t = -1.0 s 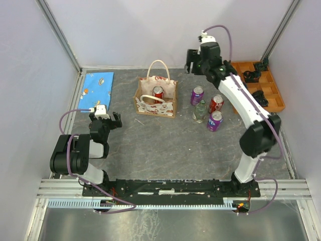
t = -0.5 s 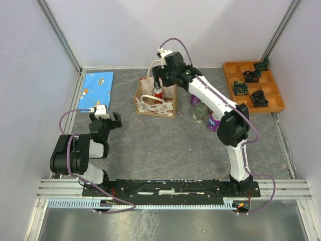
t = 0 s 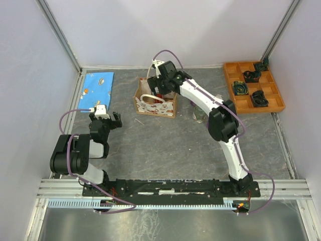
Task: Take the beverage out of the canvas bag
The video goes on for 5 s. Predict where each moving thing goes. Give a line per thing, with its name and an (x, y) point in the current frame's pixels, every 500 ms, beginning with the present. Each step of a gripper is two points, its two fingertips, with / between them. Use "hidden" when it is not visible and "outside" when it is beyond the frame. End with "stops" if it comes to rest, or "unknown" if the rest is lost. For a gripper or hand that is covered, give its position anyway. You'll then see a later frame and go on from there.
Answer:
red soda can: (159, 95) (159, 95) (159, 95) (157, 81) (182, 83) (191, 114) (190, 124) (188, 125) stops
robot's right gripper: (153, 95)/(166, 90) (153, 96)/(165, 91) (155, 96)/(164, 92) (153, 80)/(163, 75) (175, 82)/(187, 76) (184, 116)/(195, 111) (183, 124)/(194, 120) (181, 125)/(192, 122) (181, 127)/(196, 122) (186, 104)/(203, 99) (246, 86)/(263, 92)

